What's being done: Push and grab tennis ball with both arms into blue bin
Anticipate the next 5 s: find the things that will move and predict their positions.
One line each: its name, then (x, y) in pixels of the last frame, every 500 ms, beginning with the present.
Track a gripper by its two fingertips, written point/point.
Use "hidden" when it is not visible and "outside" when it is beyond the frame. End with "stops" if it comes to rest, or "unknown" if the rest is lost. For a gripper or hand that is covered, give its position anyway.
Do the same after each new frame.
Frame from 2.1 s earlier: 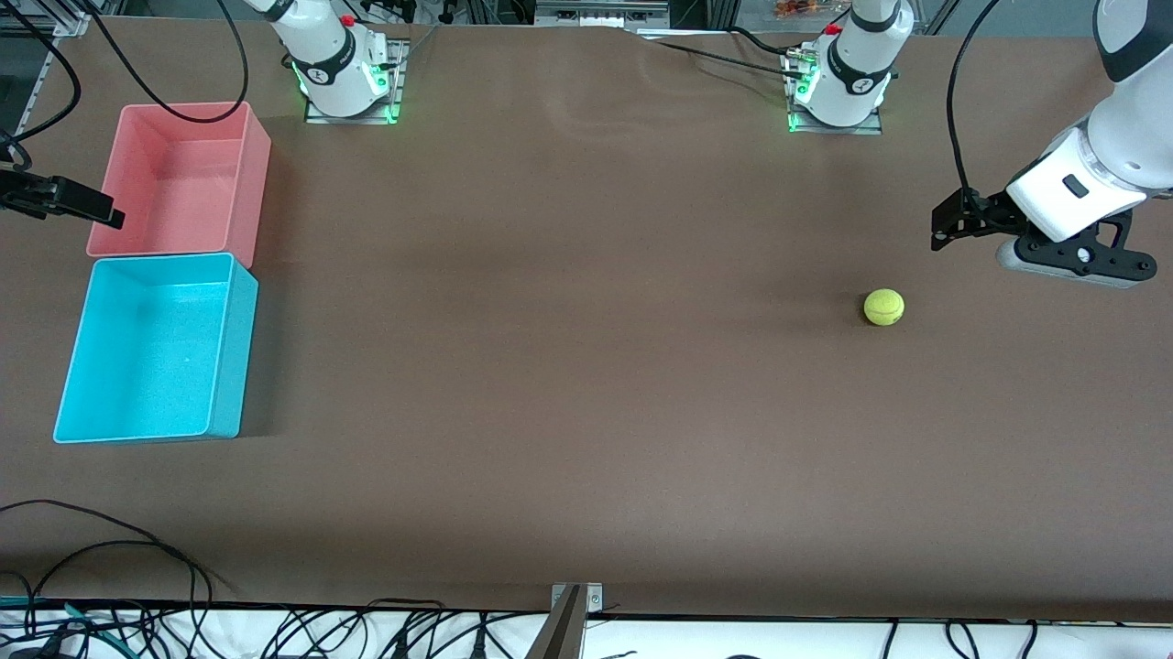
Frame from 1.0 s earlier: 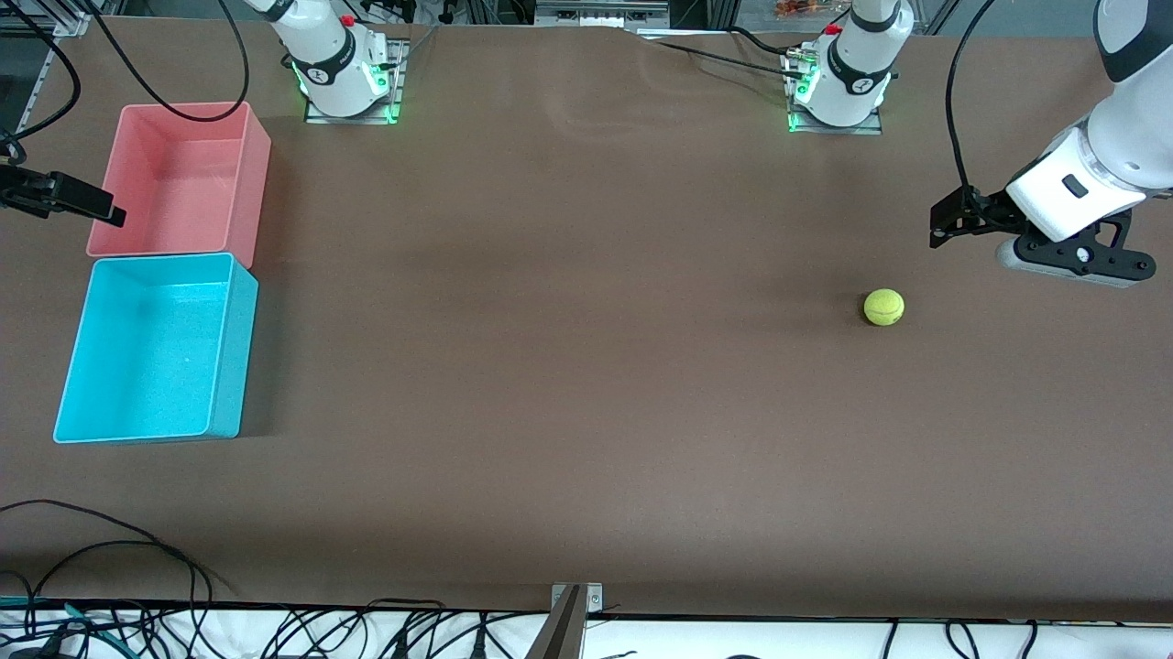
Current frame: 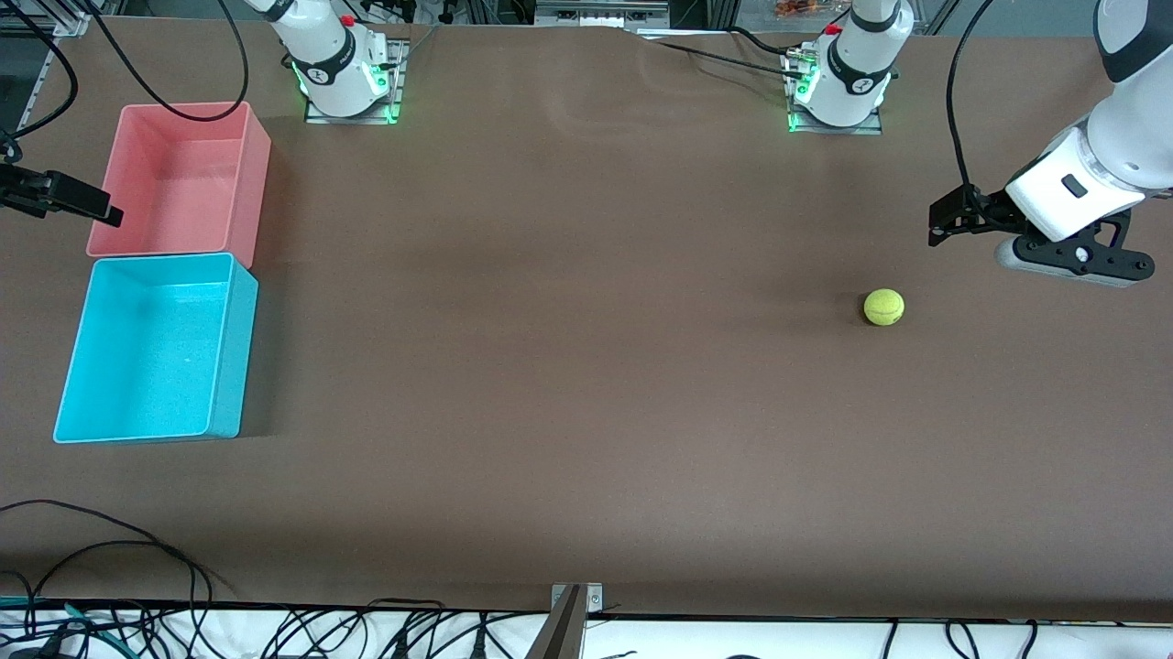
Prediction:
robot's left gripper: (934, 238)/(1005, 251) (934, 239)/(1003, 251) (935, 239)/(1002, 251) (935, 239)/(1001, 252) (935, 239)/(1001, 252) (934, 239)/(1001, 252) (935, 240)/(1000, 252) (949, 245)/(977, 253) (981, 253)/(982, 254) (1002, 279)/(1002, 280) (980, 297)/(980, 298)

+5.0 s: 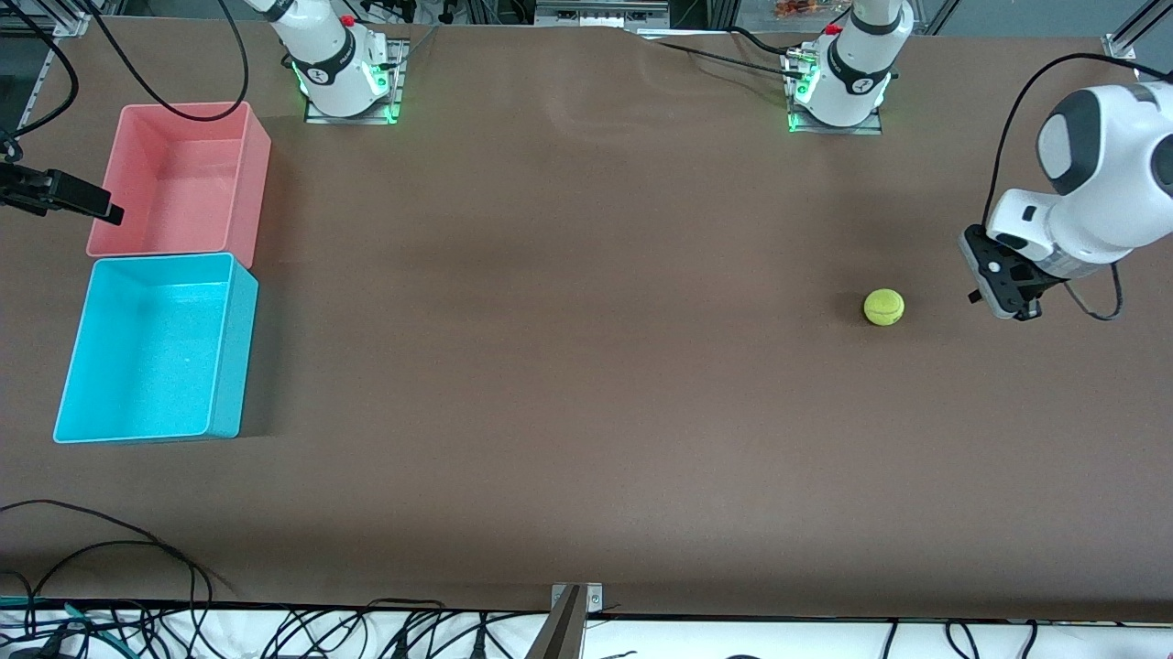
yellow tennis ball: (883, 308) (883, 308) (883, 308) (883, 308) (883, 308) (883, 308) (873, 308) (825, 302) (720, 281) (605, 250) (510, 225)
robot's left gripper: (978, 298)/(978, 299) (972, 315)/(972, 315) (952, 318)/(952, 318) (946, 323)/(946, 323) (934, 324)/(934, 324) (922, 319)/(922, 319) (912, 316)/(912, 317) (866, 321)/(867, 322) (760, 306)/(760, 306) (812, 323)/(813, 324) (891, 320)/(891, 320)
robot's right gripper: (50, 209)/(118, 217) (50, 209)/(118, 217) (50, 209)/(118, 217) (50, 209)/(118, 217) (50, 209)/(118, 217) (50, 209)/(118, 217) (50, 209)/(119, 217) (51, 209)/(120, 217) (52, 210)/(121, 217) (53, 210)/(121, 218) (84, 214)/(151, 219)

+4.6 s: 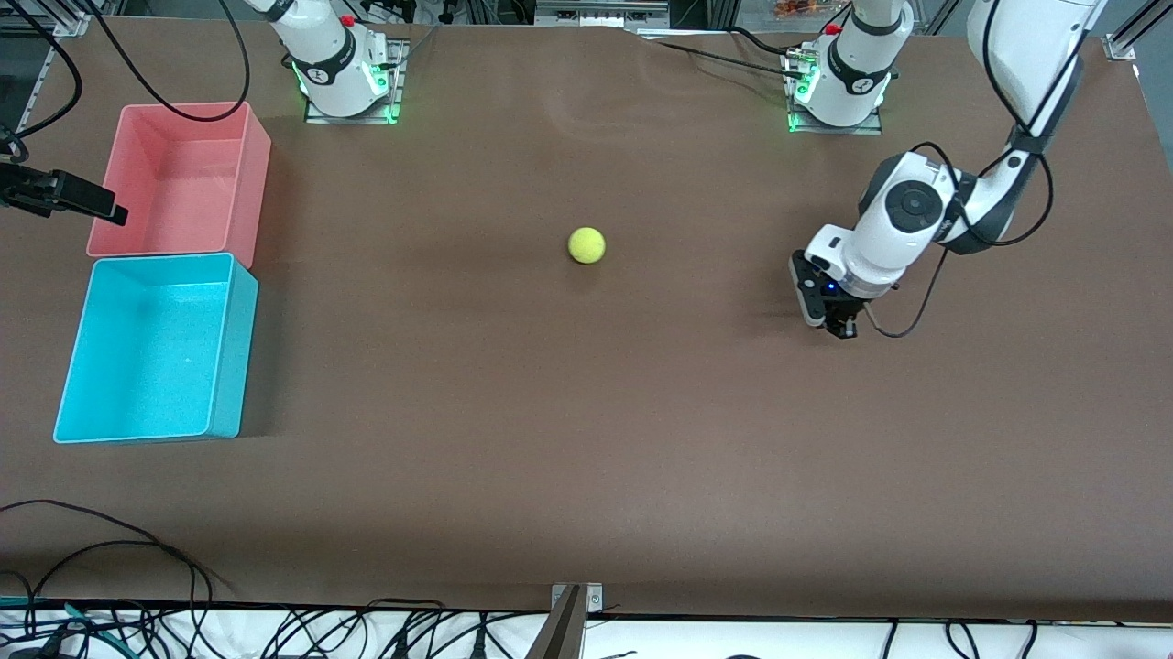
yellow tennis ball: (586, 245) (491, 221) (413, 206) (357, 203) (327, 207) (302, 212) (280, 216) stops
robot's left gripper: (823, 325)/(823, 326) (909, 319)/(910, 320) (946, 320)/(952, 324) (934, 318)/(971, 336) (945, 327)/(999, 349) (983, 338)/(1043, 358) (1014, 350)/(1078, 372) (1030, 363)/(1096, 384) (1000, 360)/(1067, 375) (977, 332)/(1047, 336) (953, 320)/(1023, 320)
robot's right gripper: (54, 210)/(122, 218) (92, 215)/(158, 219) (143, 213)/(204, 217) (201, 200)/(256, 203) (240, 185)/(291, 186) (251, 193)/(301, 191) (249, 205)/(299, 201) (248, 216)/(297, 212) (250, 216)/(299, 214) (255, 215)/(303, 212) (263, 218)/(309, 214)

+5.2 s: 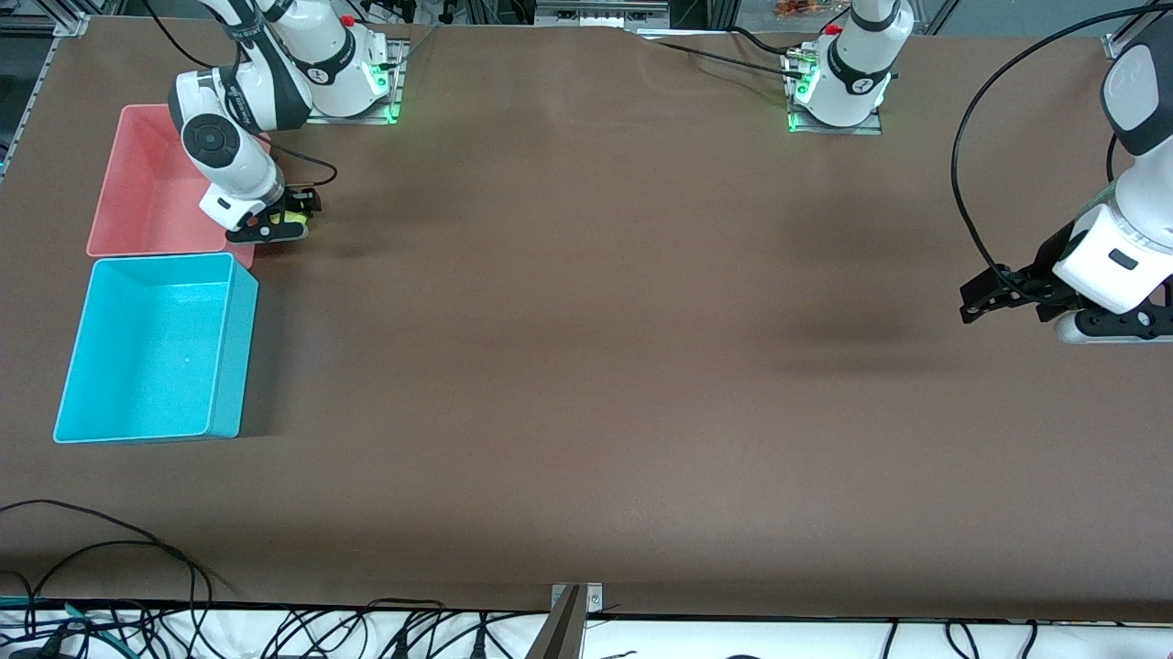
yellow tennis ball: (288, 221) (288, 221) (281, 232) (269, 243) (217, 273) (159, 308) (174, 310) (196, 295) (203, 289) stops
robot's left gripper: (965, 315)/(1035, 314) (947, 306)/(1017, 307) (942, 303)/(1012, 306) (930, 294)/(1002, 296) (933, 289)/(1006, 291) (935, 287)/(1009, 289) (933, 282)/(1007, 284) (933, 281)/(1007, 283) (951, 262)/(1025, 266) (965, 247)/(1042, 257) (961, 238)/(1039, 250)
robot's right gripper: (266, 218)/(308, 214) (271, 219)/(303, 216) (259, 228)/(294, 226) (246, 238)/(286, 239) (193, 271)/(237, 269) (138, 309)/(179, 303) (162, 316)/(198, 310) (184, 297)/(216, 293) (183, 293)/(218, 287) (156, 299)/(201, 292) (70, 290)/(123, 284)

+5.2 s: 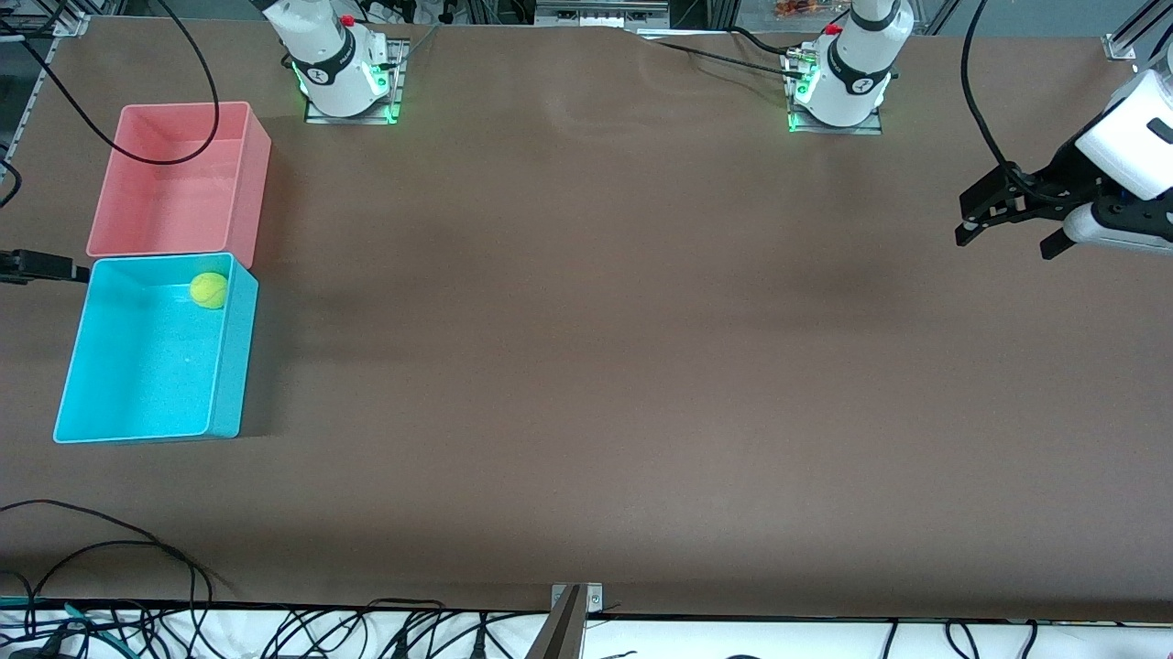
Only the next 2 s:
robot's right gripper: (33, 278)/(89, 276) (24, 263)/(89, 269) (55, 256)/(123, 259) (85, 257)/(150, 259) (80, 252)/(147, 254)

